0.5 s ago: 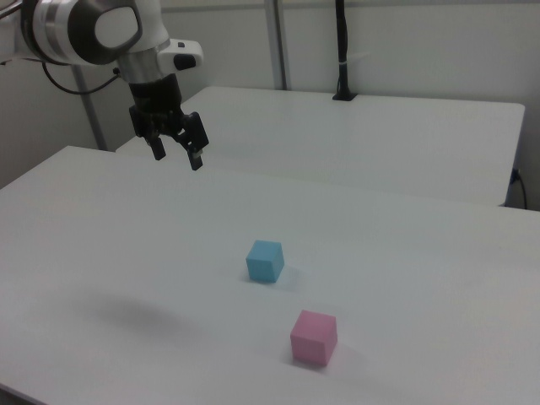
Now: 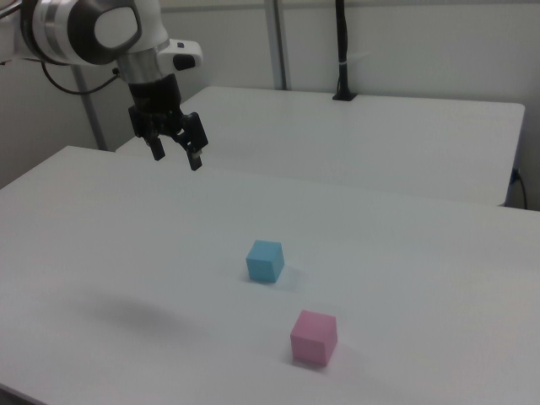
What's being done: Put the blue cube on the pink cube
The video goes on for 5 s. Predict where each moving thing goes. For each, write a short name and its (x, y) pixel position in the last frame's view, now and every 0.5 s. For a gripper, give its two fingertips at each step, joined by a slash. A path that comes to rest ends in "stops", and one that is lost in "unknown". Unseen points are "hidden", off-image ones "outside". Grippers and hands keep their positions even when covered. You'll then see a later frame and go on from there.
blue cube: (265, 262) (265, 262) (265, 262) (265, 262) (265, 262) (266, 259) (267, 256) (267, 252) (291, 270) (315, 290) (314, 304)
black robot gripper: (159, 158)/(196, 168) (161, 161)/(200, 171) (163, 165)/(204, 173) (185, 182)/(227, 189) (227, 215)/(268, 219) (240, 228)/(277, 234) (245, 236)/(278, 244) (251, 245)/(278, 255) (273, 262)/(303, 274) (295, 279)/(329, 294) (294, 293)/(328, 310)

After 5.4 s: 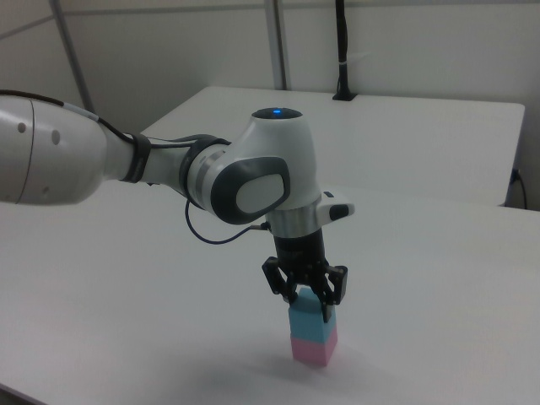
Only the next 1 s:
black robot gripper: (292, 305)/(327, 321) (276, 279)/(318, 295) (260, 254)/(310, 269)

